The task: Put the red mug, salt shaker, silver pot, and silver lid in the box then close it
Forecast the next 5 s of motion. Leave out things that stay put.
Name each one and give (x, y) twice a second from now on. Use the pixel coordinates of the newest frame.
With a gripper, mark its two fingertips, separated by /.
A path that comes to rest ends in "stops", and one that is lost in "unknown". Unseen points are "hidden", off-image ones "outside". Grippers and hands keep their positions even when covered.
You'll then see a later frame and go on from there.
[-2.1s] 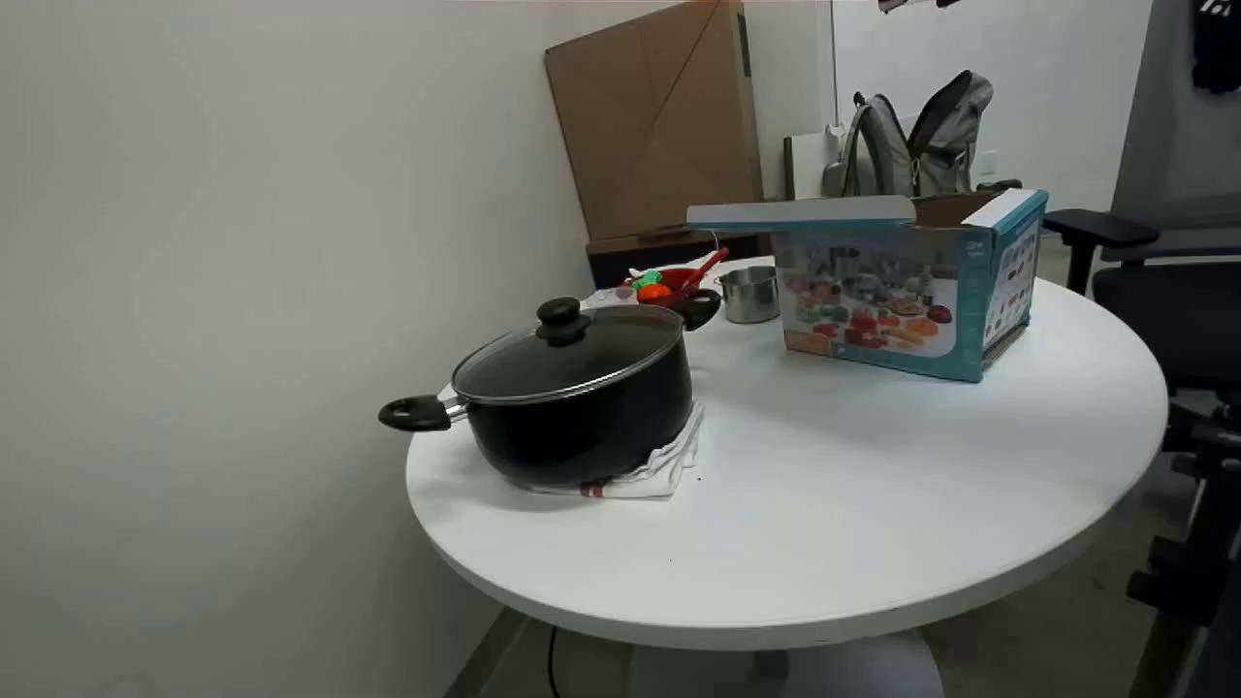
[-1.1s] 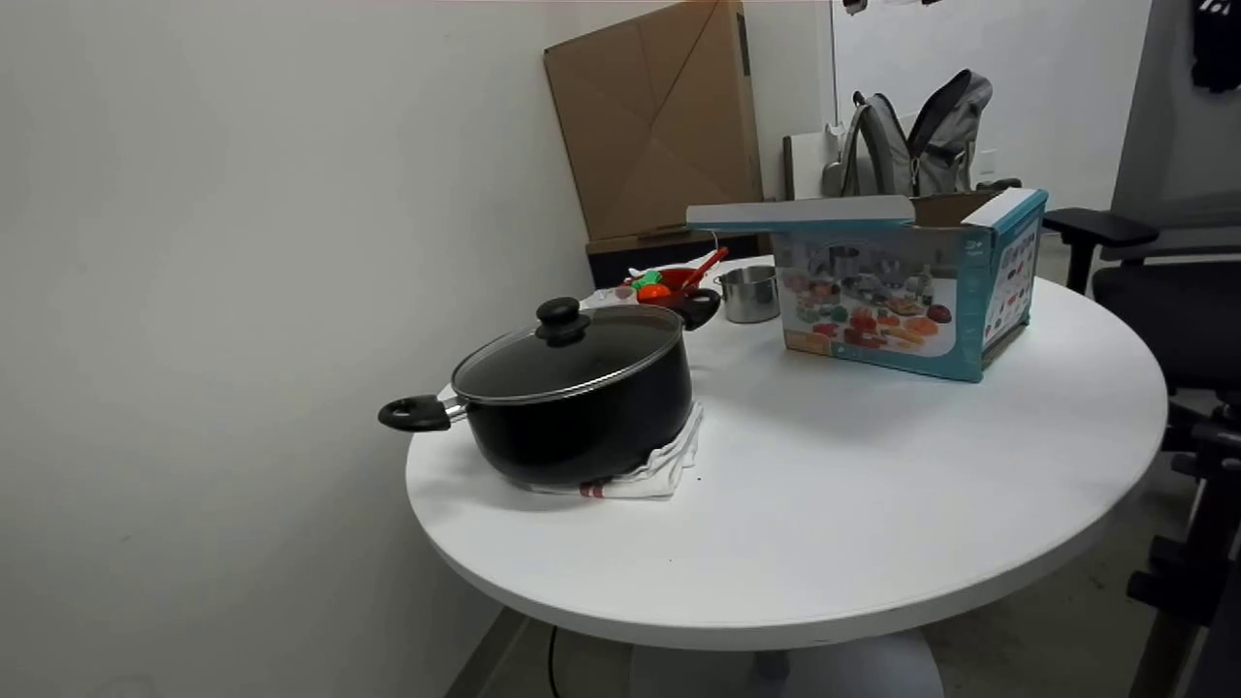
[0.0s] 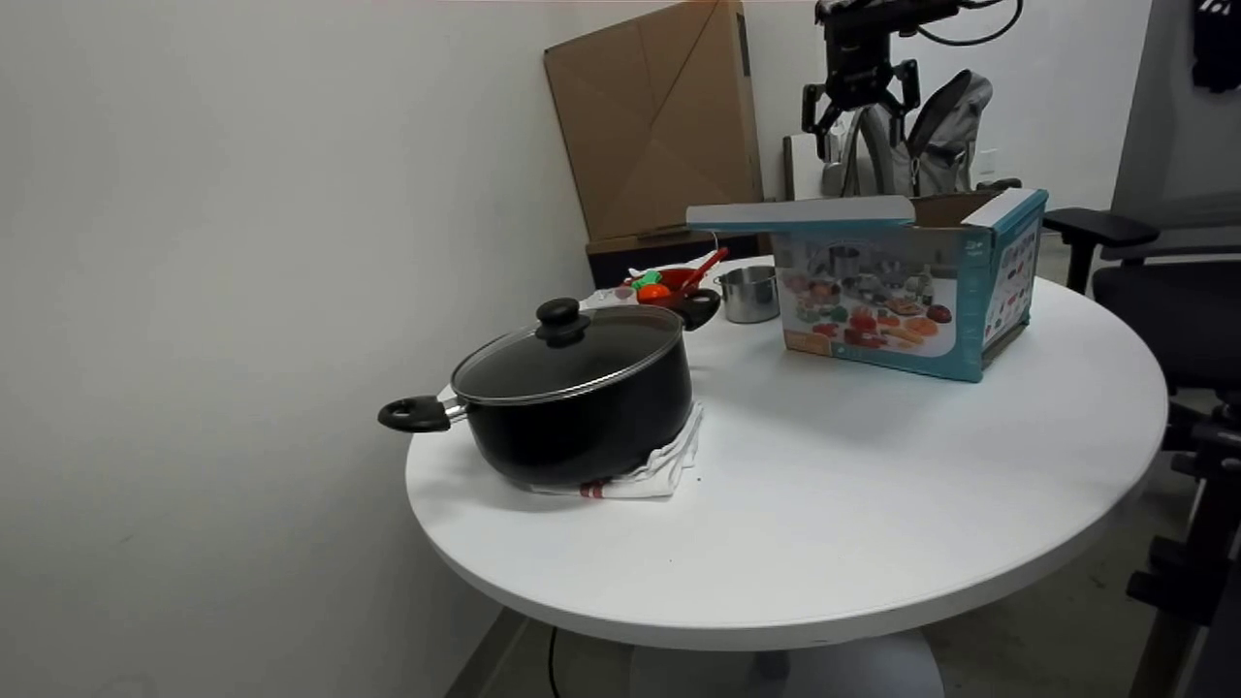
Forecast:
red mug: hidden hidden hidden hidden hidden hidden hidden (775, 147) (775, 154) (833, 184) (870, 152)
gripper: (895, 146)/(832, 161) (930, 173)/(868, 191) (892, 212)/(835, 229) (893, 230)/(838, 247) (894, 252)/(862, 263) (867, 256)/(864, 257) (836, 203)/(832, 203) (803, 125)/(800, 125) (797, 153)/(794, 154) (864, 178)/(861, 179) (900, 140)/(898, 141)

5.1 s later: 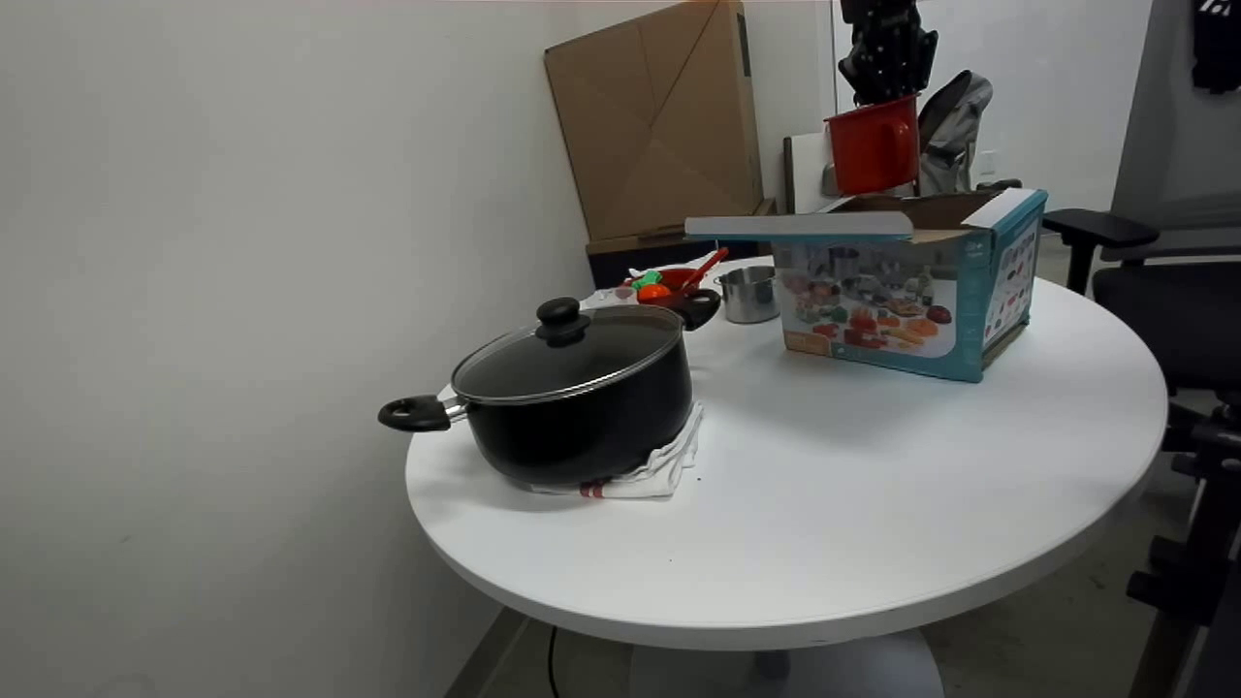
red mug: (875, 147) (885, 177) hidden hidden hidden hidden hidden hidden hidden hidden hidden
gripper: (904, 138)/(901, 140) (911, 164)/(908, 166) (934, 199)/(931, 201) (929, 233)/(927, 235) (891, 254)/(889, 256) (880, 271)/(879, 273) (884, 288)/(881, 292) (897, 287)/(875, 308) (884, 217)/(840, 241) (862, 144)/(811, 165) (814, 125)/(763, 143)

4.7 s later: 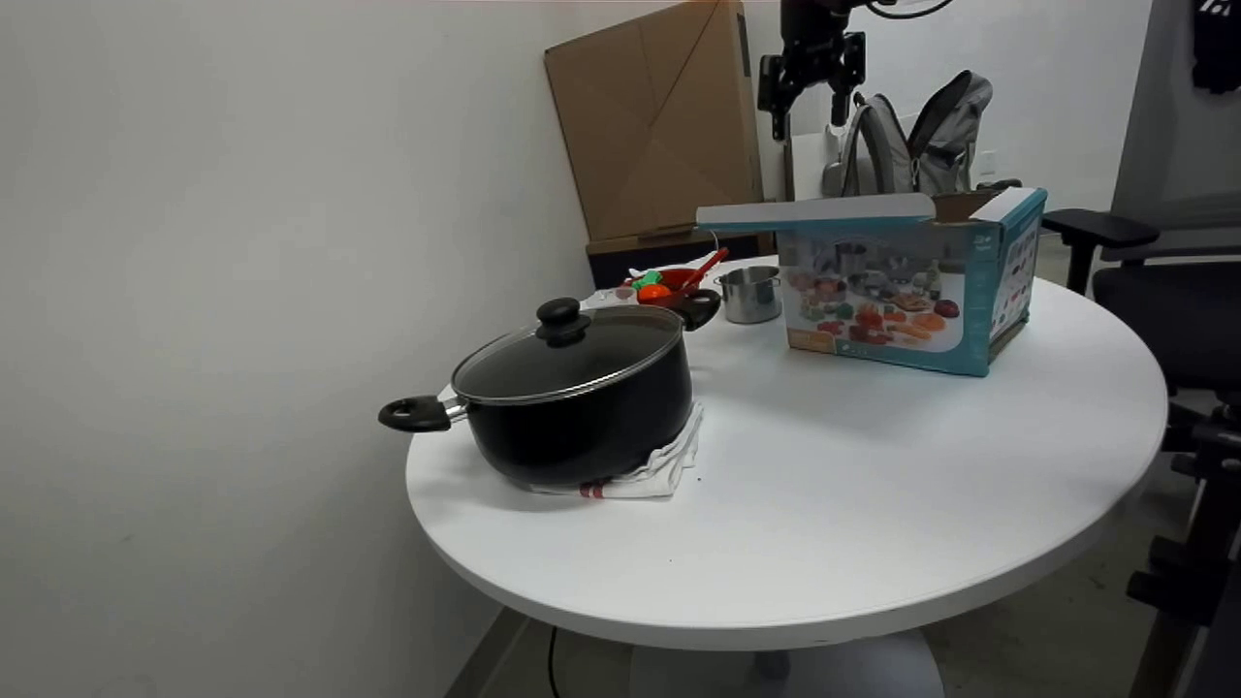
white salt shaker: hidden hidden hidden hidden hidden hidden (779, 248) (767, 174) (781, 151) (803, 168) (844, 166)
gripper: (837, 124)/(786, 144) (807, 145)/(757, 164) (811, 191)/(765, 211) (816, 221)/(772, 241) (814, 242)/(771, 260) (806, 262)/(784, 271) (793, 245)/(772, 252) (777, 166)/(756, 173) (789, 144)/(768, 152) (808, 159)/(790, 170) (856, 145)/(839, 158)

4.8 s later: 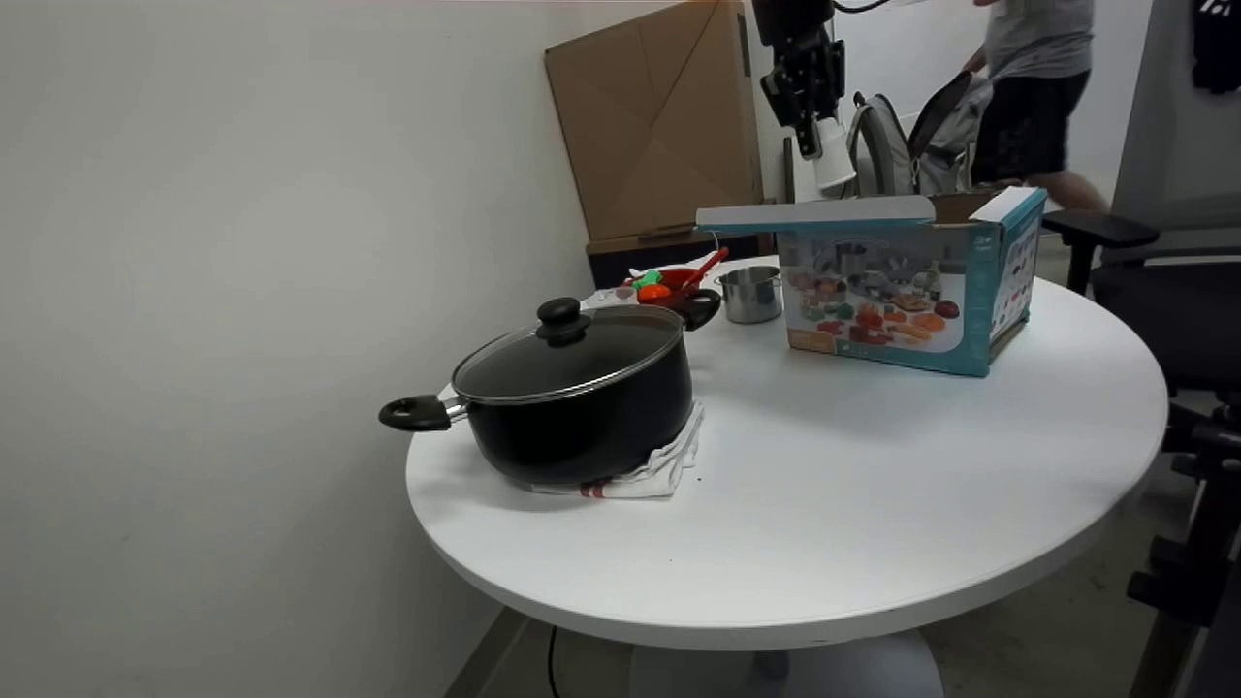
white salt shaker: (830, 155) (864, 182) hidden hidden hidden hidden hidden hidden hidden hidden hidden
gripper: (831, 144)/(814, 157) (868, 167)/(851, 180) (862, 206)/(846, 220) (867, 236)/(851, 250) (876, 262)/(860, 276) (885, 259)/(854, 288) (875, 219)/(834, 247) (850, 155)/(803, 176) (804, 128)/(753, 147) (795, 187)/(746, 204) (806, 245)/(757, 260)

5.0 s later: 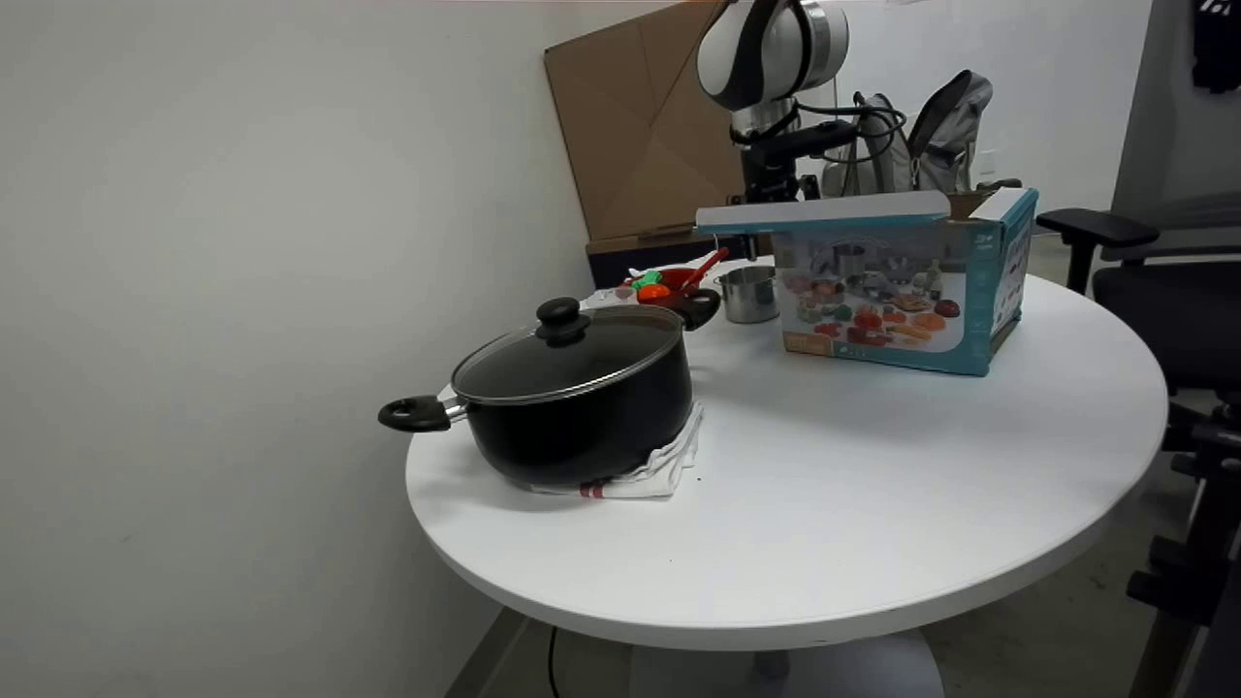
small silver pot: (750, 295) (742, 296) (733, 298) (713, 279) (693, 213) (732, 156) (812, 144) (906, 163) (975, 184) (962, 211) (946, 231)
teal cardboard toy box: (898, 275) (898, 275) (898, 275) (898, 275) (898, 275) (898, 275) (898, 275) (898, 275) (903, 277) (917, 279) (924, 279)
gripper: (806, 245)/(757, 260) (804, 269)/(764, 280) (781, 302)/(769, 306) (740, 290)/(739, 290) (718, 222)/(717, 223) (754, 162)/(753, 163) (835, 141)/(835, 141) (940, 156)/(939, 156) (1009, 185)/(1008, 186) (975, 202)/(973, 202) (976, 244)/(975, 244)

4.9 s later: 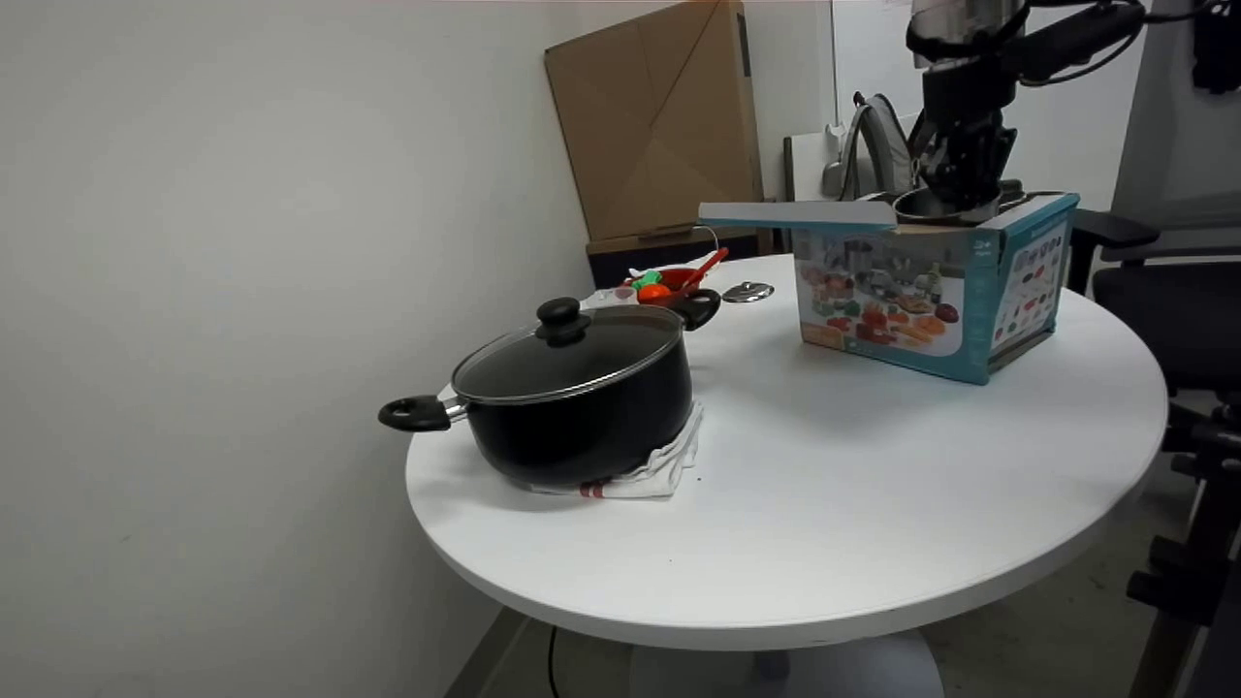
small silver pot: (946, 229) (944, 237) (941, 245) (947, 242) (954, 236) (961, 231) (973, 242) hidden hidden hidden hidden
gripper: (970, 231)/(970, 232) (976, 256)/(974, 257) (970, 254)/(969, 255) (948, 253)/(947, 253) (969, 242)/(968, 243) (986, 240)/(985, 241) (1004, 257)/(1003, 258) (1001, 274)/(1000, 275) (969, 307)/(969, 308) (954, 313)/(944, 326) (932, 281)/(906, 311)

